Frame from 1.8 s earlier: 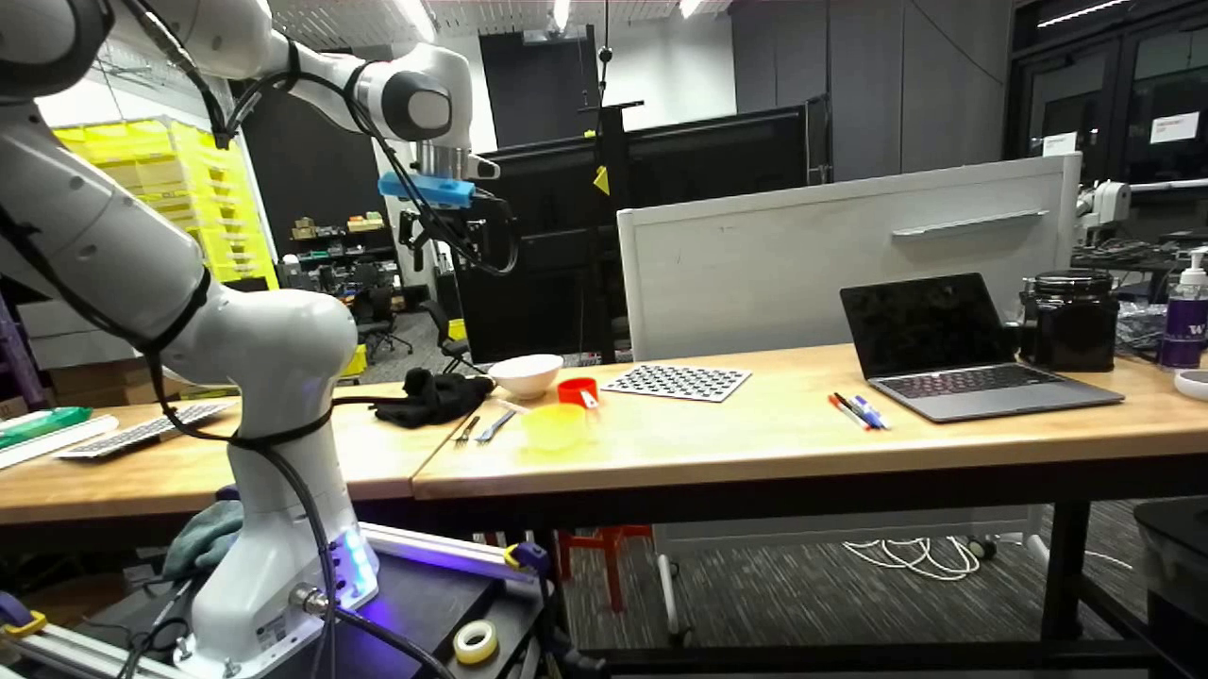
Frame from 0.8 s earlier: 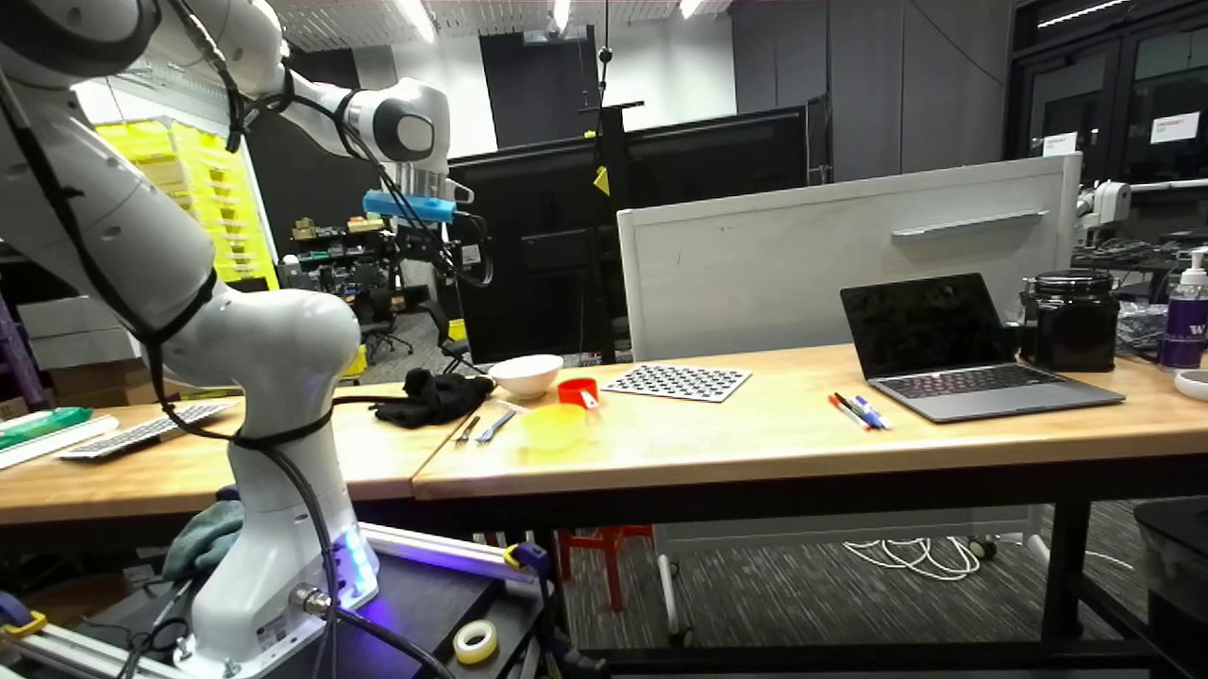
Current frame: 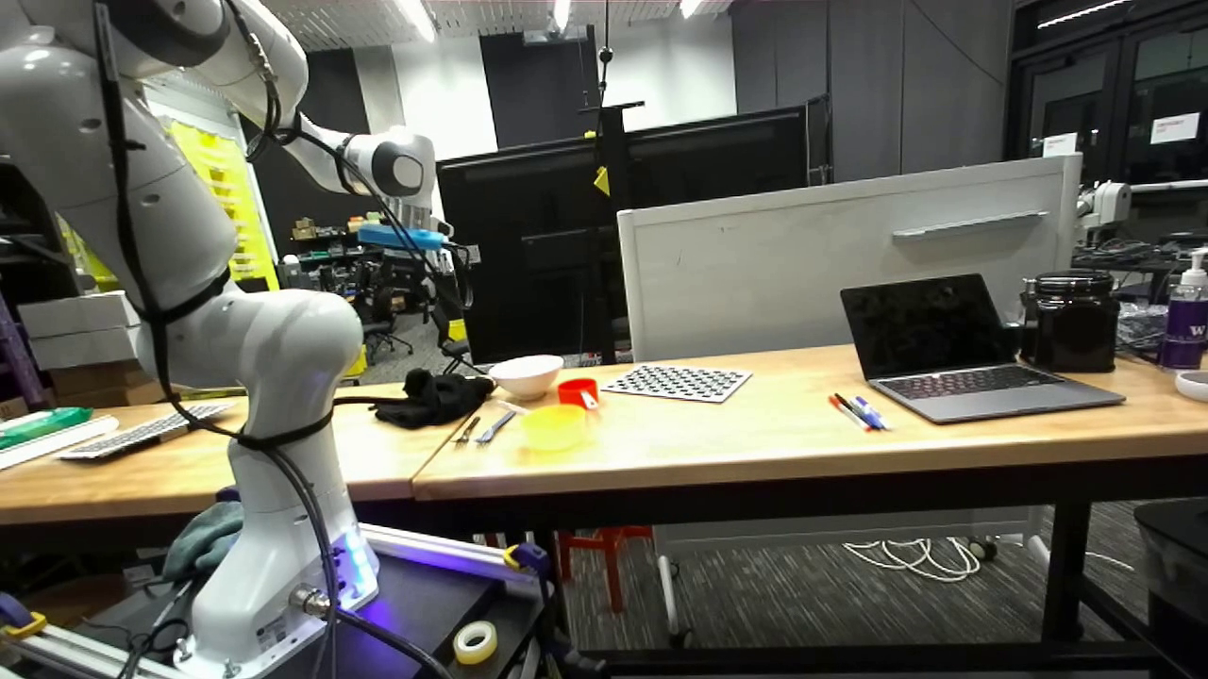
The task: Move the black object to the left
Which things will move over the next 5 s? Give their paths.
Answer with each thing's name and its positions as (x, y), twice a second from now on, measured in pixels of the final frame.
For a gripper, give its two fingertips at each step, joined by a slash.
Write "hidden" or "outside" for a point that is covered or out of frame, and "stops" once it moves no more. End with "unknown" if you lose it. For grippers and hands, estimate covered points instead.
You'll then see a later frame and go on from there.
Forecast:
gripper: (424, 323)/(378, 318) (419, 335)/(374, 331) (423, 339)/(379, 335) (419, 339)/(375, 336) (414, 335)/(372, 336) (446, 362)/(408, 363) (457, 379)/(421, 379) (462, 384)/(431, 384) (454, 383)/(444, 383) (449, 383)/(449, 383) (443, 391)/(443, 391)

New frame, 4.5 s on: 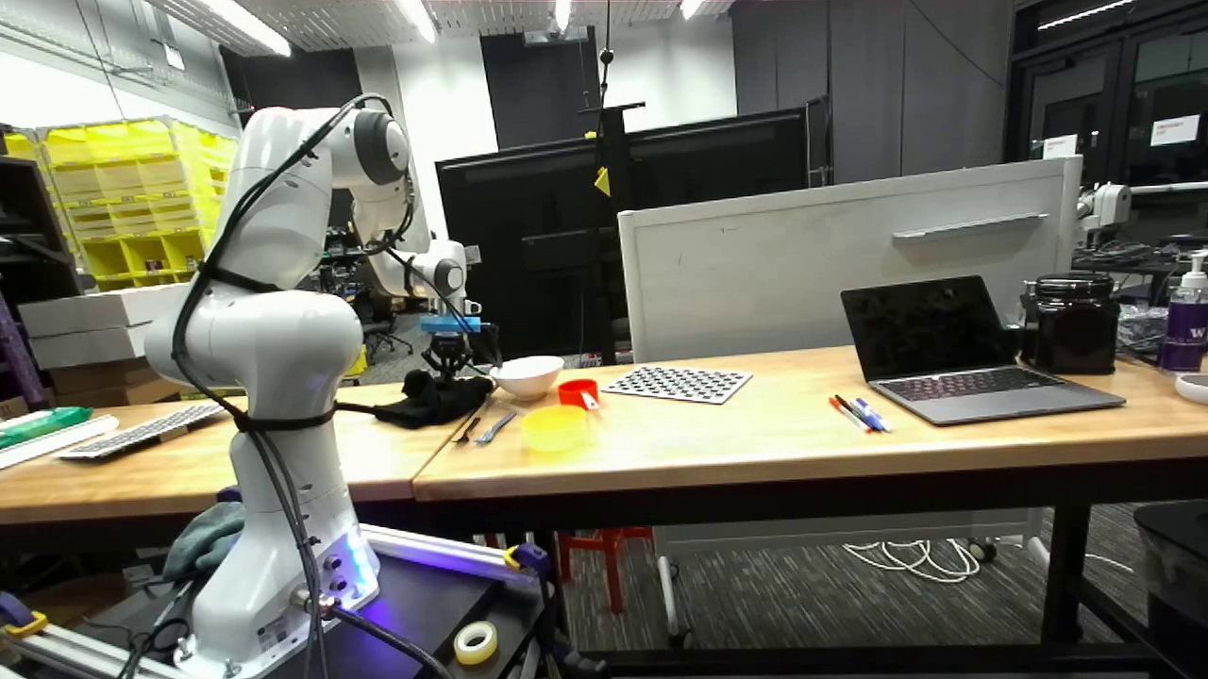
black cloth: (436, 400) (431, 400) (419, 402) (393, 408) (368, 415) (342, 421) (324, 421) (305, 418) stops
gripper: (449, 384)/(449, 384) (442, 391)/(442, 391) (429, 394)/(428, 394) (397, 404)/(397, 404) (366, 409)/(366, 409) (340, 412)/(340, 412) (322, 409)/(321, 409) (303, 410)/(303, 410) (301, 409)/(293, 409) (311, 401)/(284, 401) (317, 377)/(279, 379)

